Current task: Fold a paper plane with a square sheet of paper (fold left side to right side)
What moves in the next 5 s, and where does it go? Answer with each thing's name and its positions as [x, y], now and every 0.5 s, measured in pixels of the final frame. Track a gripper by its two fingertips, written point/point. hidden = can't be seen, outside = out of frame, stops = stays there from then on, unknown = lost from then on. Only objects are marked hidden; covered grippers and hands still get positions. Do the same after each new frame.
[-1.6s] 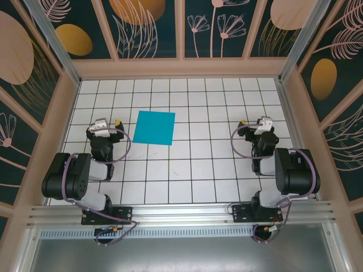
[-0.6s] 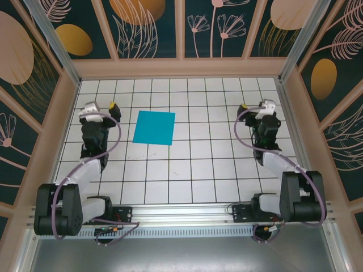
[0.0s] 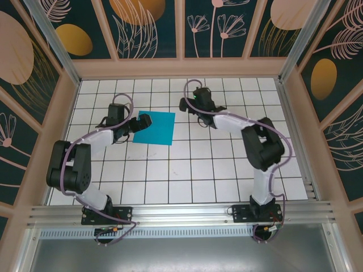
blue paper sheet: [154, 128] [160, 129] [166, 132] [172, 136] [172, 136] [172, 135] [171, 136] [180, 135] [198, 124] [203, 115] [199, 112]
robot's left gripper: [134, 127]/[149, 121] [142, 133]/[157, 127] [152, 136]/[167, 132] [158, 140]/[173, 135] [158, 140]/[173, 136] [158, 140]/[173, 136] [159, 141]/[174, 136] [159, 137]/[174, 132] [152, 119]/[167, 115] [170, 104]/[178, 108] [181, 108]/[184, 112]
robot's right gripper: [184, 103]/[202, 106] [172, 105]/[189, 108] [181, 109]/[199, 112] [181, 116]/[199, 119] [177, 121]/[194, 123] [175, 123]/[190, 125] [174, 129]/[181, 130] [181, 131]/[185, 131] [199, 117]/[201, 118] [203, 105]/[204, 104] [196, 105]/[196, 103]

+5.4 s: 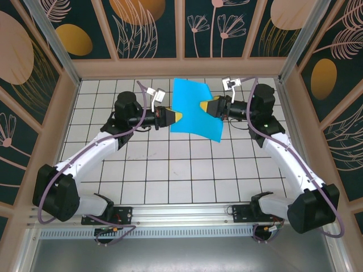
blue paper sheet: [196, 109] [192, 123] [182, 142] [181, 145] [181, 146] [181, 146] [182, 146] [182, 146] [186, 146] stops
robot's left gripper: [181, 115]/[181, 115] [179, 129]/[179, 129] [172, 147]/[172, 147] [169, 150]/[169, 150] [168, 150]/[170, 149] [166, 147]/[175, 144] [166, 145]/[176, 140] [168, 142]/[177, 138] [174, 139]/[182, 135] [178, 139]/[186, 135] [180, 139]/[187, 135]
robot's right gripper: [201, 104]/[202, 103] [208, 107]/[218, 107] [211, 126]/[218, 130] [193, 136]/[197, 137] [188, 140]/[193, 141] [189, 140]/[193, 141] [189, 140]/[192, 141] [189, 140]/[192, 141] [188, 140]/[192, 141] [188, 140]/[193, 141] [191, 133]/[196, 135]

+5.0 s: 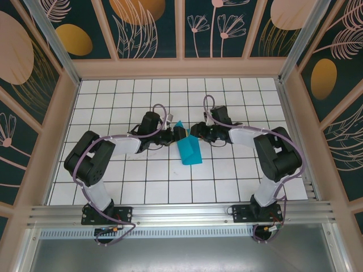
robot's left gripper: [180, 139]/[187, 135] [181, 139]/[189, 136] [182, 140]/[189, 137] [177, 138]/[186, 135] [175, 142]/[184, 139] [179, 142]/[187, 140] [179, 143]/[188, 141] [179, 143]/[189, 142] stops
robot's right gripper: [191, 133]/[196, 135] [190, 130]/[194, 134] [187, 133]/[188, 134] [190, 134]/[190, 134] [193, 134]/[193, 135] [195, 133]/[199, 136] [202, 132]/[207, 135] stops

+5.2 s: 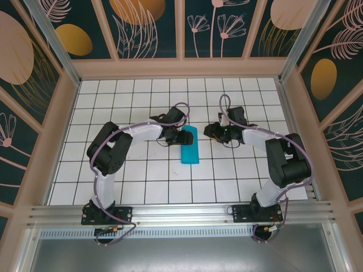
robot's left gripper: [180, 143]/[190, 143] [180, 143]/[191, 143] [180, 143]/[191, 143] [180, 143]/[191, 143] [180, 143]/[191, 143] [180, 143]/[191, 143] [180, 143]/[191, 143] [180, 143]/[191, 143] [175, 135]/[187, 135] [188, 141]/[196, 140] [184, 144]/[193, 143]
robot's right gripper: [204, 133]/[209, 136] [203, 134]/[208, 136] [203, 134]/[208, 137] [200, 136]/[204, 139] [198, 139]/[201, 140] [195, 145]/[197, 146] stops

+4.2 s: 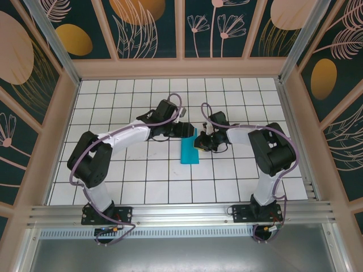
robot's left gripper: [183, 133]/[193, 133] [186, 143]/[195, 143] [182, 146]/[191, 145] [182, 146]/[191, 145] [182, 146]/[191, 145] [182, 146]/[191, 145] [182, 146]/[191, 148] [183, 148]/[192, 151] [182, 153]/[191, 156] [183, 160]/[192, 163] [185, 164]/[193, 167]
robot's right gripper: [194, 147]/[196, 148] [194, 146]/[196, 147] [194, 147]/[196, 147] [195, 143]/[197, 144] [191, 131]/[192, 132] [188, 134]/[189, 134] stops

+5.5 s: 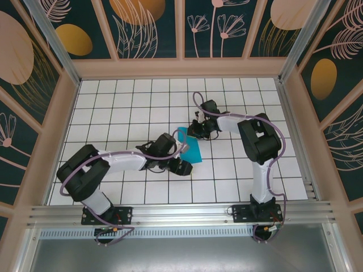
robot's left gripper: [183, 168]/[192, 171] [185, 149]/[194, 150] [186, 153]/[194, 154] [186, 153]/[194, 154] [186, 153]/[194, 154] [186, 153]/[194, 154] [185, 152]/[194, 153] [183, 147]/[192, 147] [181, 142]/[190, 142] [182, 137]/[191, 137] [180, 130]/[190, 130]
robot's right gripper: [188, 135]/[189, 136] [188, 135]/[189, 136] [187, 135]/[189, 136] [193, 122]/[197, 124] [200, 154]/[201, 154] [195, 159]/[195, 159] stops

